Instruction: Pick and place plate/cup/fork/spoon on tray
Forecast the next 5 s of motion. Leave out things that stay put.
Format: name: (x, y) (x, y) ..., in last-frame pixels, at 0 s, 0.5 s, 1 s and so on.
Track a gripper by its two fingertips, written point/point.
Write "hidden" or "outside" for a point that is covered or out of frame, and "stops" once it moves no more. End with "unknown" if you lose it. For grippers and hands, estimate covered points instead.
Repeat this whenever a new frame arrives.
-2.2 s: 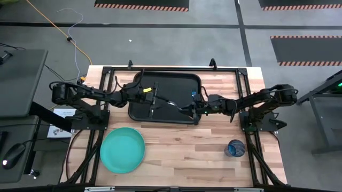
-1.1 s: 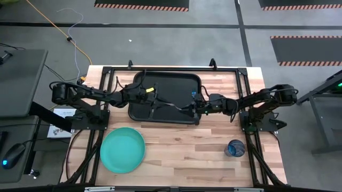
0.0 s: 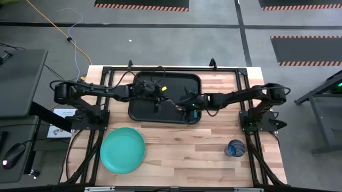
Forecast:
spoon with orange handle: (172, 103) (174, 103) (176, 104) (178, 102) (185, 100) (187, 98) (188, 98) (184, 99) (184, 100) (185, 101) (189, 104)
black tray: (165, 98) (165, 98) (165, 98) (165, 98) (165, 98) (165, 98) (165, 98) (165, 98) (165, 98) (169, 98) (174, 100)
fork with blue handle: (194, 105) (194, 105) (194, 105) (194, 105) (194, 105) (194, 105) (194, 105) (194, 105) (195, 105) (199, 107) (204, 109)
robot's left gripper: (168, 99)/(168, 99) (169, 99)/(169, 99) (170, 100)/(170, 100) (169, 97)/(170, 98) (161, 88)/(162, 91) (154, 83)/(154, 83) stops
robot's right gripper: (177, 111)/(178, 105) (176, 106)/(178, 101) (175, 108)/(175, 106) (176, 106)/(176, 105) (182, 100)/(182, 99) (185, 97)/(185, 97) (186, 95)/(186, 95) (181, 99)/(182, 99) (182, 100)/(182, 100) (184, 101)/(184, 101) (187, 103)/(188, 103)

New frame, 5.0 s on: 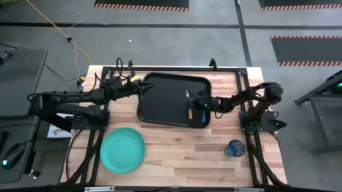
spoon with orange handle: (189, 104) (198, 102) (197, 106) stops
robot's left gripper: (154, 83)/(154, 84) (154, 82)/(154, 83) (154, 83)/(154, 83) (154, 83)/(154, 83) (154, 83)/(154, 83) (154, 83)/(154, 84) (154, 83)/(154, 84) (153, 83)/(154, 83) (154, 84)/(155, 87) (149, 113)/(148, 121) (134, 128)/(132, 135)
robot's right gripper: (187, 103)/(188, 103) (197, 100)/(197, 100) (195, 105)/(195, 105) (195, 104)/(197, 105) (195, 105)/(198, 105) (195, 102)/(198, 102) (195, 103)/(197, 102) (190, 99)/(192, 97) (190, 94)/(192, 92) stops

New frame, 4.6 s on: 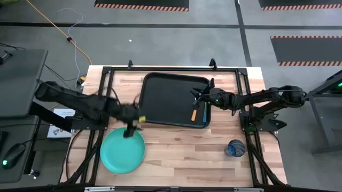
teal plate: (123, 150) (123, 150) (124, 150) (124, 149) (125, 150) (129, 150) (140, 142) (158, 116) (167, 101) (171, 100) (171, 99)
robot's left gripper: (144, 120)/(143, 128) (133, 127)/(131, 135) (133, 125)/(132, 133) (133, 126)/(131, 132) (132, 127)/(131, 131) (133, 128)/(133, 129) (137, 122)/(137, 122) (150, 95)/(150, 95) (160, 82)/(160, 82) stops

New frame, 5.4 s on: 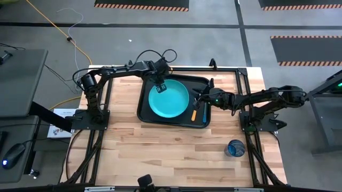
translucent blue cup: (235, 148) (235, 148) (235, 148) (235, 148) (235, 148) (235, 148) (235, 149) (214, 132) (200, 94) (200, 79) (201, 81)
robot's left gripper: (159, 79)/(161, 81) (162, 72)/(164, 76) (160, 83)/(160, 87) (156, 87)/(157, 92) stops
robot's right gripper: (190, 92)/(192, 89) (190, 92)/(192, 89) (188, 92)/(189, 90) (197, 115)/(199, 109) (230, 136)/(235, 131) (235, 144)/(240, 139) (235, 145)/(239, 140) (224, 139)/(224, 138) (207, 77)/(207, 77) (205, 74)/(205, 74) (205, 79)/(205, 79)

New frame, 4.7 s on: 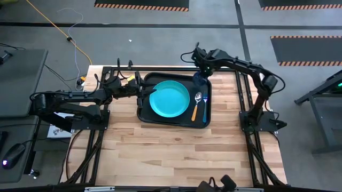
robot's left gripper: (156, 85)/(157, 89) (156, 85)/(157, 90) (156, 85)/(157, 90) (156, 85)/(157, 90) (156, 85)/(157, 90) (155, 84)/(156, 88) (145, 80)/(146, 85) (148, 90)/(148, 95) (148, 90)/(148, 95) (145, 107)/(144, 107) (136, 113)/(136, 113)
robot's right gripper: (204, 76)/(204, 76) (205, 78)/(205, 78) (205, 80)/(205, 80) (205, 81)/(205, 81) (204, 81)/(207, 79) (203, 72)/(206, 68) (204, 73)/(206, 69) (198, 88)/(198, 83) stops

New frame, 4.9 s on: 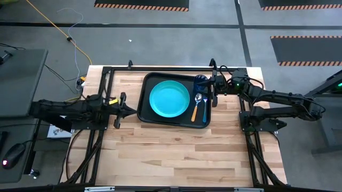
robot's right gripper: (197, 91)/(197, 85) (197, 91)/(197, 85) (197, 91)/(197, 85) (199, 92)/(200, 88) (205, 105)/(205, 105) (212, 108)/(212, 108) (213, 114)/(213, 114) (212, 118)/(212, 118) (213, 117)/(213, 117) (214, 112)/(214, 112) (215, 113)/(215, 113)

